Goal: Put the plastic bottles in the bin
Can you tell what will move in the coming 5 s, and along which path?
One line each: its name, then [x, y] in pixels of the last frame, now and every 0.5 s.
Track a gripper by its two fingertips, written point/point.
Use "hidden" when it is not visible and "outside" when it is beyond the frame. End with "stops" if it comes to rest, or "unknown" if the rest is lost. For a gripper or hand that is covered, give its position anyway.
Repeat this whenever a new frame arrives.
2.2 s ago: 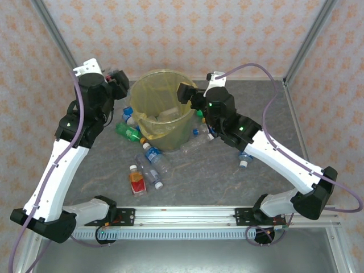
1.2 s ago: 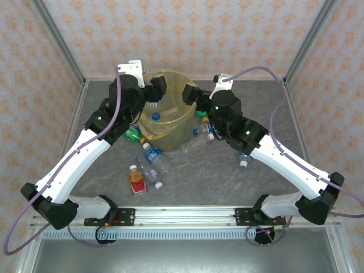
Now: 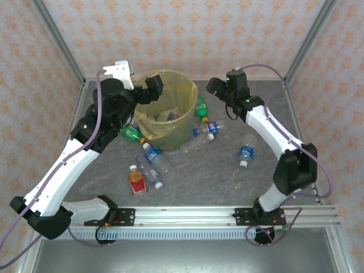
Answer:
green bottle with yellow cap: [201, 108] [201, 108] [201, 108] [201, 109] [201, 108] [206, 96] [212, 80] [197, 75] [178, 91] [160, 107] [161, 109]
robot's left gripper: [132, 77]/[156, 75] [126, 84]/[150, 81] [121, 87]/[146, 84] [122, 88]/[147, 85] [122, 88]/[147, 85] [121, 90]/[146, 88] [128, 91]/[153, 90] [131, 90]/[155, 88] [126, 89]/[151, 87] [125, 90]/[150, 88] [113, 92]/[137, 86]
robot's right gripper: [212, 85]/[227, 93] [202, 93]/[215, 99] [197, 100]/[208, 105] [193, 105]/[205, 109] [195, 106]/[204, 109] [200, 90]/[210, 95] [212, 72]/[222, 78] [187, 64]/[198, 67] [158, 76]/[170, 77] [152, 75]/[170, 77] [156, 73]/[176, 76]

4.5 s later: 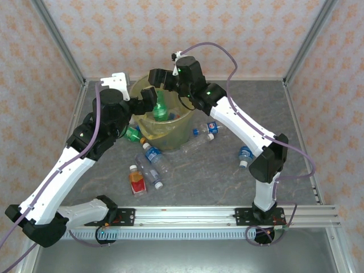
amber bottle with red label: [137, 181] [137, 181] [137, 181] [137, 181] [137, 181] [138, 182] [138, 183] [138, 185] [135, 179] [122, 144] [126, 107]
robot's left gripper: [125, 90]/[150, 88] [114, 92]/[138, 86] [96, 105]/[116, 93] [102, 135]/[115, 121] [121, 158]/[132, 146] [127, 172]/[138, 162] [130, 184]/[143, 176] [132, 191]/[145, 183] [132, 184]/[142, 177] [117, 150]/[128, 142] [112, 100]/[125, 92]
robot's right gripper: [152, 75]/[170, 77] [156, 73]/[176, 76] [164, 73]/[186, 76] [172, 72]/[194, 75] [172, 70]/[194, 74] [169, 71]/[191, 74] [169, 74]/[191, 77] [169, 75]/[191, 78] [170, 75]/[192, 78] [174, 76]/[196, 78] [181, 78]/[203, 81]

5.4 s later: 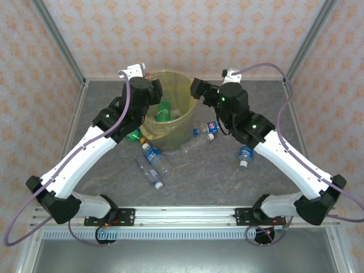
amber bottle with red label: [150, 87] [162, 108] [170, 112] [176, 110] stops
water bottle with blue label: [247, 151] [247, 151] [247, 151] [247, 151] [247, 151] [246, 146] [246, 140] [238, 109] [209, 84] [175, 86] [157, 99]
robot's left gripper: [138, 85]/[153, 81] [151, 84]/[169, 82] [152, 84]/[176, 82] [150, 83]/[174, 81] [146, 84]/[170, 81] [146, 85]/[170, 82] [146, 85]/[170, 82] [145, 85]/[169, 82] [142, 87]/[166, 83] [123, 88]/[148, 81] [111, 90]/[135, 81]
robot's right gripper: [197, 80]/[220, 86] [227, 100]/[248, 111] [242, 115]/[260, 128] [247, 131]/[264, 144] [243, 141]/[258, 152] [241, 145]/[252, 152] [243, 134]/[253, 141] [234, 103]/[244, 109] [204, 80]/[214, 82] [168, 83]/[180, 82] [145, 95]/[166, 89]

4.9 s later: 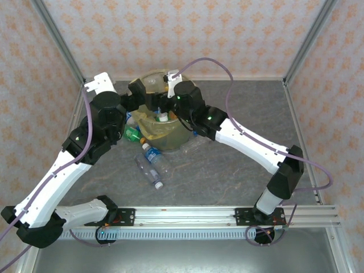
water bottle with blue label: [158, 96] [154, 115] stops
slim bluish clear bottle: [148, 171] [148, 171] [148, 171] [148, 171] [148, 171] [148, 171] [145, 173] [137, 160] [126, 138] [117, 108] [127, 85]
robot's left gripper: [110, 90]/[135, 81] [111, 91]/[136, 82] [109, 98]/[132, 87] [112, 135]/[132, 122] [129, 174]/[144, 164] [138, 175]/[150, 165] [139, 175]/[149, 166] [133, 168]/[140, 161] [123, 146]/[131, 139] [98, 109]/[110, 101] [120, 78]/[132, 73]
robot's right gripper: [147, 94]/[165, 89] [149, 93]/[171, 87] [163, 93]/[186, 89] [175, 95]/[199, 92] [180, 97]/[204, 94] [182, 97]/[205, 95] [182, 97]/[206, 95] [183, 97]/[207, 94] stops

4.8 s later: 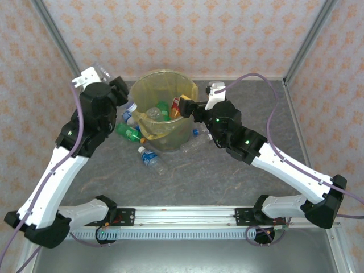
slim bluish clear bottle: [114, 87] [148, 81] [166, 106] [162, 108] stops
water bottle with blue label: [153, 161] [153, 161] [153, 161] [153, 161] [153, 161] [153, 161] [153, 161] [153, 161] [147, 152] [130, 131] [114, 111]
robot's left gripper: [104, 87]/[117, 80] [139, 79]/[151, 75] [138, 80]/[159, 74] [120, 94]/[142, 85] [110, 129]/[128, 116] [121, 159]/[132, 145] [140, 168]/[148, 155] [148, 168]/[155, 156] [150, 165]/[156, 155] [136, 154]/[142, 144] [107, 120]/[115, 110]
robot's right gripper: [184, 96]/[208, 94] [190, 95]/[215, 93] [191, 95]/[215, 94] [185, 97]/[209, 95] [173, 104]/[195, 98] [172, 104]/[194, 97] [173, 105]/[195, 99] [174, 105]/[196, 99] [174, 104]/[196, 99] stops

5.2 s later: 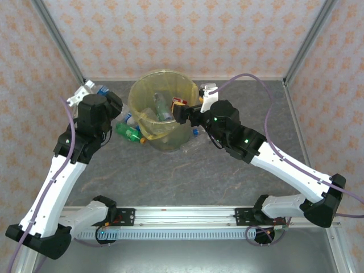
water bottle with blue label: [109, 100] [142, 87] [169, 86] [172, 105] stops
clear unlabelled bottle with white cap: [197, 144] [197, 144] [197, 144] [197, 144] [197, 144] [197, 144] [197, 144] [199, 144] [201, 141] [213, 122] [215, 93]
robot's left gripper: [102, 107]/[112, 97] [130, 87]/[143, 81] [157, 88]/[172, 82] [152, 87]/[171, 79] [137, 89]/[158, 81] [134, 93]/[156, 87] [133, 96]/[155, 90] [131, 96]/[153, 90] stops
robot's right gripper: [177, 103]/[199, 98] [178, 102]/[201, 97] [184, 99]/[208, 95] [190, 97]/[213, 96] [208, 101]/[227, 108] [210, 125]/[222, 136] [203, 132]/[212, 143] [196, 138]/[205, 148] [199, 138]/[206, 145] [215, 118]/[223, 126] [229, 78]/[240, 85]

